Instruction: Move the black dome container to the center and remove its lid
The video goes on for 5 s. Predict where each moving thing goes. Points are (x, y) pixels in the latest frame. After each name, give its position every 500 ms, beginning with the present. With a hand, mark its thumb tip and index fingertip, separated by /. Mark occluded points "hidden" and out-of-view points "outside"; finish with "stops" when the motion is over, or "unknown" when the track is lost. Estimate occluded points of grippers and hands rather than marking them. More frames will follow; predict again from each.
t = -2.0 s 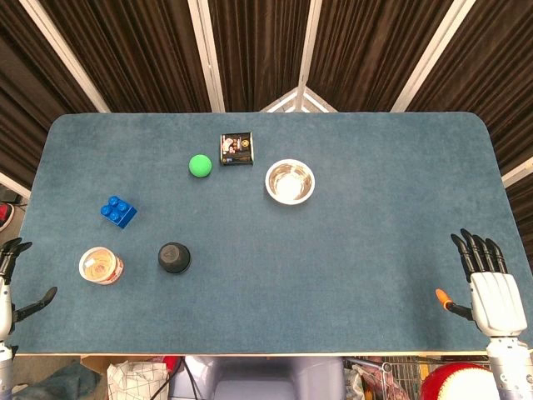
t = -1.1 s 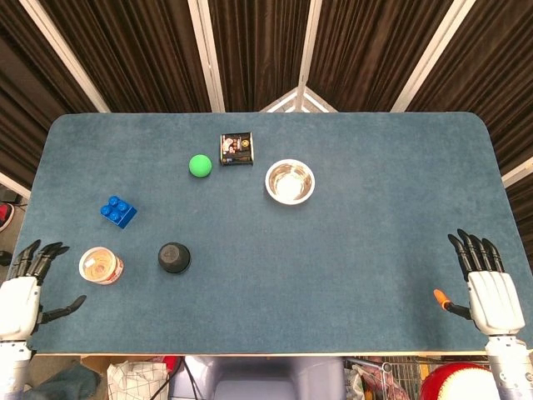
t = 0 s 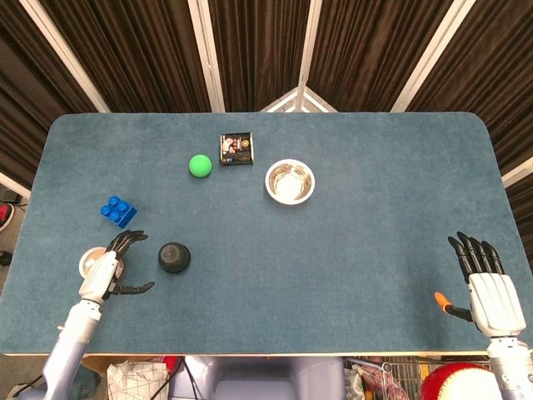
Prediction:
left robot hand: (154, 283)/(148, 237) (163, 278)/(158, 233) (163, 277)/(159, 232) (167, 276)/(163, 232) (167, 276)/(166, 232) (170, 275)/(170, 230) (177, 276)/(176, 232) (178, 277)/(177, 233) (174, 277)/(173, 233) (174, 276)/(174, 234) (178, 275)/(179, 238)

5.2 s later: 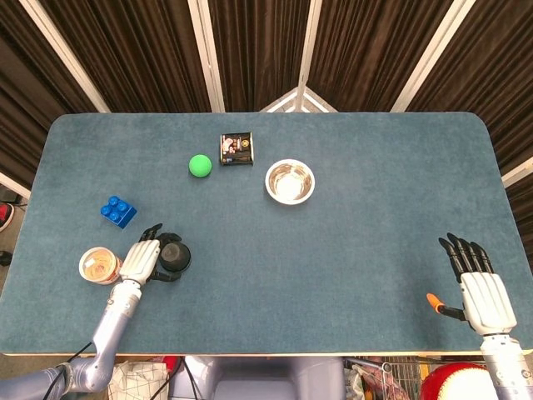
black dome lid: (175, 257) (175, 257) (175, 254) (174, 243) (174, 224) (197, 237) (209, 246) (203, 237) (204, 237) (225, 257) (213, 241)
black round base with dice: (176, 258) (176, 258) (176, 254) (175, 244) (175, 226) (198, 238) (211, 247) (205, 239) (206, 239) (228, 259) (213, 242)
left robot hand: (180, 275)/(182, 239) (181, 274)/(181, 241) (181, 271)/(181, 238) (180, 262)/(181, 227) (175, 242)/(184, 205) (201, 257)/(203, 218) (210, 266)/(214, 227) (203, 258)/(209, 219) (208, 258)/(212, 220) (230, 277)/(232, 239) (219, 260)/(219, 223)

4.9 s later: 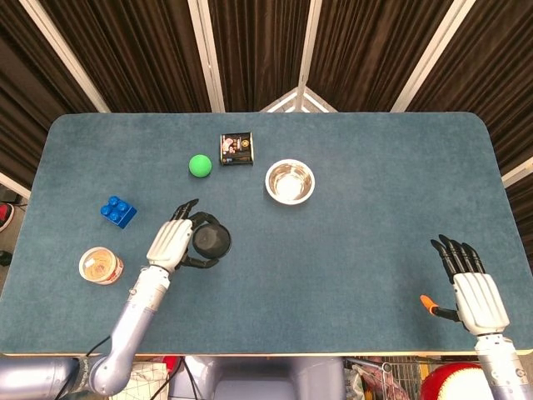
black dome lid: (212, 241) (217, 242) (222, 247) (224, 249) (217, 252) (217, 252) (218, 250) (234, 247) (261, 254) (269, 261) (269, 261)
black round base with dice: (212, 242) (217, 242) (223, 248) (224, 251) (218, 254) (218, 254) (218, 254) (218, 254) hidden (218, 254) (218, 254)
left robot hand: (218, 260)/(218, 223) (223, 260)/(223, 225) (225, 266)/(228, 231) (226, 268)/(230, 233) (222, 267)/(226, 226) (222, 267)/(224, 227) (222, 266)/(225, 234) (236, 266)/(239, 231) (258, 270)/(262, 236) (255, 274)/(262, 232) (211, 275)/(215, 226)

